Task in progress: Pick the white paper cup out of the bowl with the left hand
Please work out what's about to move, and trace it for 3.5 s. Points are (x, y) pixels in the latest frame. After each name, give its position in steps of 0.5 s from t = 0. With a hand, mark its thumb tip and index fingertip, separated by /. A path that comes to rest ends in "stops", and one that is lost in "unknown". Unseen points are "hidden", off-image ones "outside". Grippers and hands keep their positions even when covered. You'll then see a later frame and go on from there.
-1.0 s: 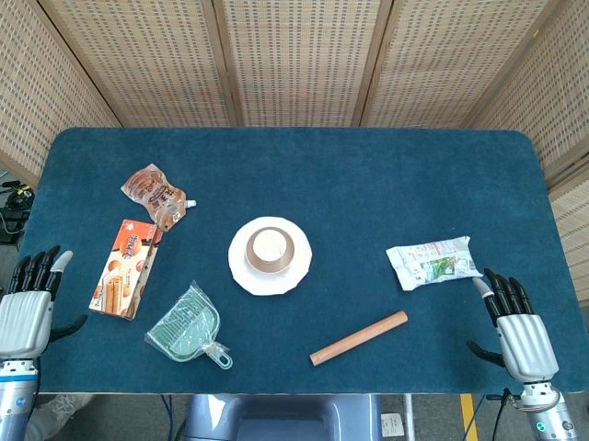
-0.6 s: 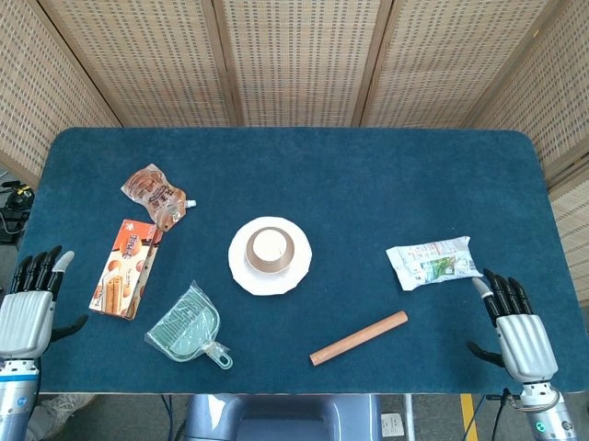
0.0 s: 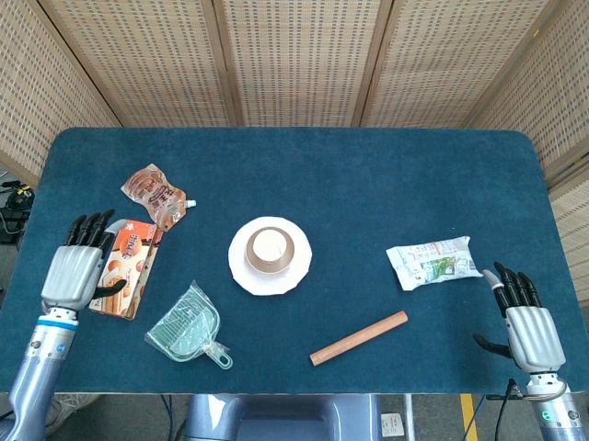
white paper cup: (270, 246) (270, 246) (270, 246) (270, 246) (267, 240) (206, 237) (195, 253) (193, 256)
left robot hand: (125, 281)/(125, 221) (199, 256)/(213, 208) (244, 261)/(265, 212) (263, 263)/(279, 227) (257, 251)/(272, 216) (193, 255)/(209, 212) (184, 270)/(199, 226) (178, 278)/(196, 220)
right robot hand: (474, 335)/(484, 271) (485, 328)/(500, 264) (495, 322)/(515, 257) (499, 319)/(521, 255) (499, 319)/(522, 255) (491, 322)/(511, 258) (489, 324)/(508, 259) (488, 326)/(506, 261)

